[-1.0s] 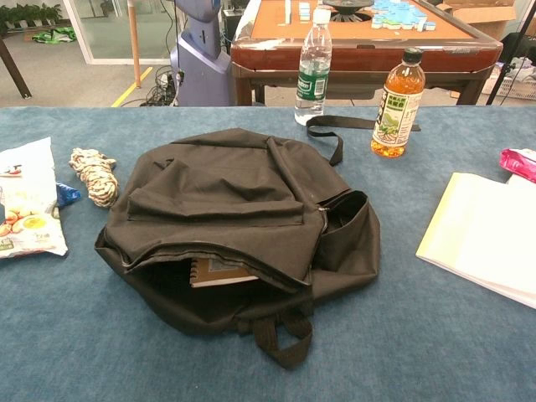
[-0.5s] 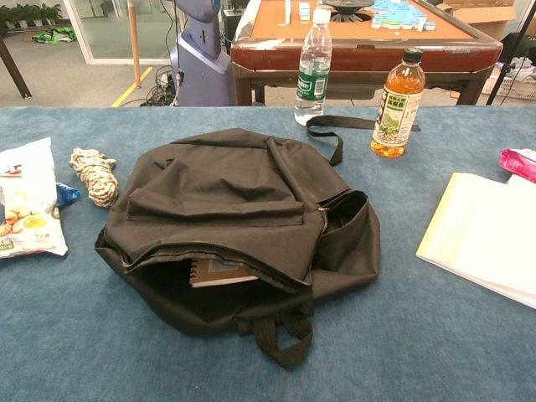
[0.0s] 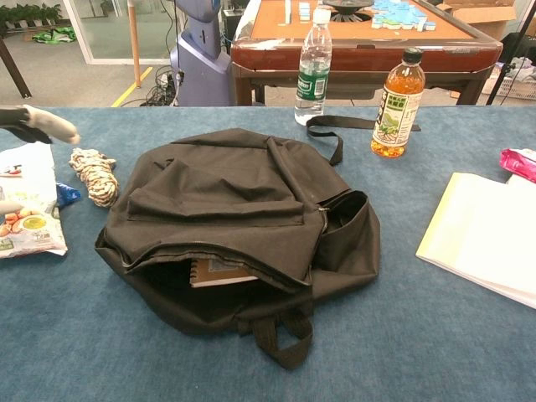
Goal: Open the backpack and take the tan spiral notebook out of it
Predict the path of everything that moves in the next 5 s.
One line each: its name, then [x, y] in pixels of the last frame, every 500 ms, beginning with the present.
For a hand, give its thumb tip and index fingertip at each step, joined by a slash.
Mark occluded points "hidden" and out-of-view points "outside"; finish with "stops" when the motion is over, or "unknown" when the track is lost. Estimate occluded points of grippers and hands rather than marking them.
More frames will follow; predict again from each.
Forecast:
black backpack: [239, 233] [239, 233] [239, 233] [239, 233] [239, 233] [237, 220] [235, 203] [234, 198] [233, 194] [231, 192] [228, 192]
left robot hand: [21, 206]/[78, 139] [44, 241]/[120, 154] [103, 267]/[182, 173] [148, 261]/[207, 190] [183, 214]/[194, 199] [197, 131]/[201, 120] [196, 91]/[202, 86] [188, 83]/[194, 78] [181, 79]/[188, 74] [174, 78]/[181, 73] [170, 77]/[177, 72]
right robot hand: outside outside outside outside outside outside [534, 243]/[503, 157] [444, 268]/[358, 198] [352, 264]/[283, 210] [323, 271]/[261, 224] [302, 273]/[241, 228]

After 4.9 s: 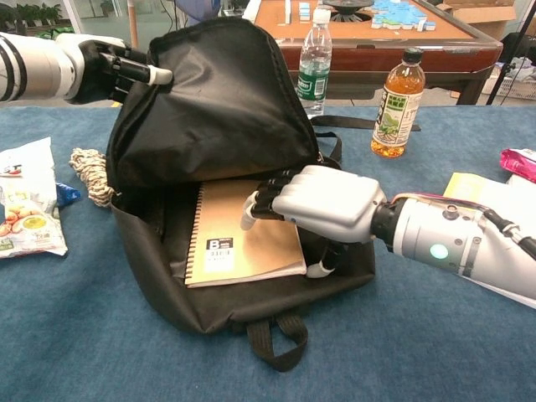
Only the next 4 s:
black backpack: [229, 192] [222, 191] [216, 190] [213, 190] [212, 193] [216, 206] [218, 225] stops
tan spiral notebook: [245, 230] [232, 223] [217, 214] [213, 205] [253, 157] [398, 88] [445, 119] [406, 147] [347, 176]
left robot hand: [171, 77]/[178, 72] [166, 78]/[173, 73] [158, 80]/[165, 75] [152, 81]/[159, 76] [151, 88]/[158, 81] [154, 75]/[169, 63] [120, 53]/[142, 35] [104, 66]/[122, 40] [60, 76]/[80, 43]
right robot hand: [307, 272]/[245, 227] [276, 264]/[230, 230] [237, 238]/[224, 232] [232, 204]/[210, 188] [257, 57]/[228, 60] outside [467, 39]/[439, 50] [414, 105]/[377, 62] [443, 95]/[441, 16]

